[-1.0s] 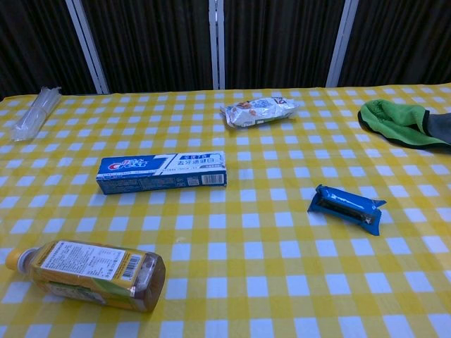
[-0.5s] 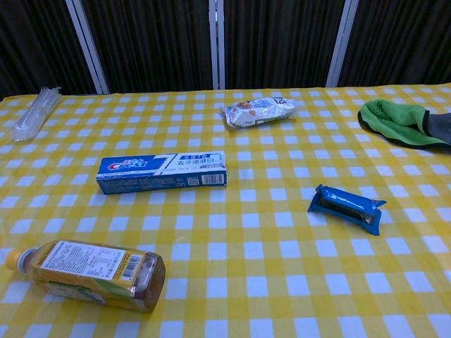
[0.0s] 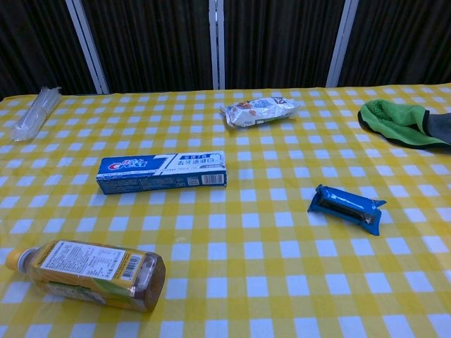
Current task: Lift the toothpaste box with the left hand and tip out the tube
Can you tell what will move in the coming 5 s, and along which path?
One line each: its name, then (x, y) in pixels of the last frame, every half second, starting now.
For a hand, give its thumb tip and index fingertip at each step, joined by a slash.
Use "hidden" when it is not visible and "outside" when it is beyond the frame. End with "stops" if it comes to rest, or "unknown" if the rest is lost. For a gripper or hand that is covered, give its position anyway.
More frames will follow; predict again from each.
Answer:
blue and white toothpaste box: (162, 173) (162, 173) (162, 173) (162, 173) (162, 173) (158, 130) (117, 70) (110, 33) (117, 22) (111, 82) (140, 171)
blue and white toothpaste tube: hidden hidden hidden hidden hidden hidden hidden (199, 116) (199, 121) (192, 133) (192, 133)
five-fingered robot hand: outside outside (84, 175)/(116, 127) (108, 191)/(136, 149) (126, 187)/(144, 156) (123, 150)/(135, 116) (70, 79)/(96, 44) (49, 11)/(79, 0) outside (63, 92)/(94, 57) (77, 167)/(115, 98)

